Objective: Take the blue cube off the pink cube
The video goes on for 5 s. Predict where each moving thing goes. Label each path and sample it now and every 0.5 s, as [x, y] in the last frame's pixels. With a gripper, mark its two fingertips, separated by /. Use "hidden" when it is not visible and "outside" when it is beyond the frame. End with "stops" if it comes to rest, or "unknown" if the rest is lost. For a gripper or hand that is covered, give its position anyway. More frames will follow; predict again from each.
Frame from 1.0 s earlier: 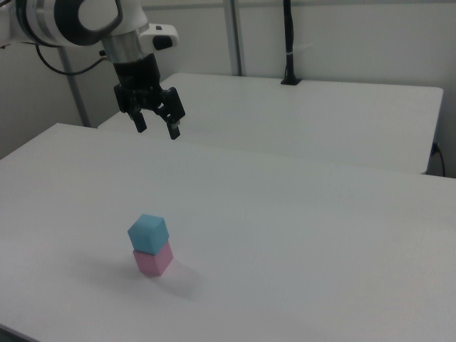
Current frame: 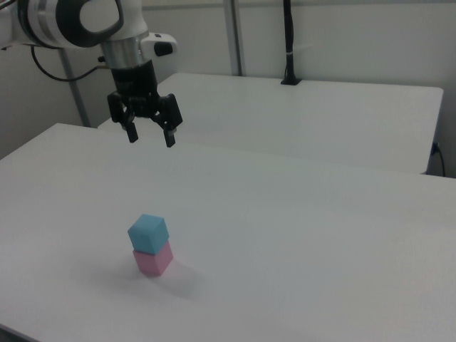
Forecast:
blue cube: [148, 234] [148, 234] [148, 234] [148, 234] [148, 234] [149, 234] [173, 231] [215, 226] [236, 239] [252, 257] [252, 258]
gripper: [168, 145]/[134, 142] [160, 168]/[123, 164] [154, 206]/[119, 200] [155, 227]/[122, 221] [154, 231]/[122, 225] [156, 238]/[131, 234] [161, 223]/[141, 220] [217, 219]/[195, 215] [258, 258]/[236, 253] [267, 265]/[232, 257] [260, 231]/[229, 220]

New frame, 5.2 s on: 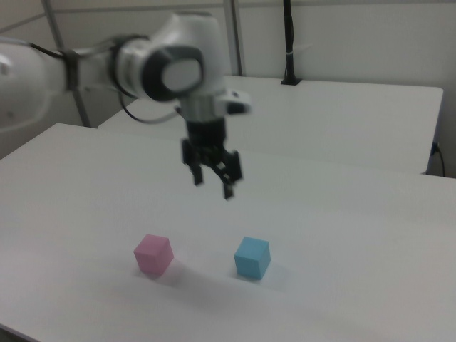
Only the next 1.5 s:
gripper: [228, 199]/[200, 186] [167, 151]/[146, 139] [165, 145]/[138, 136] [167, 143]/[140, 134]

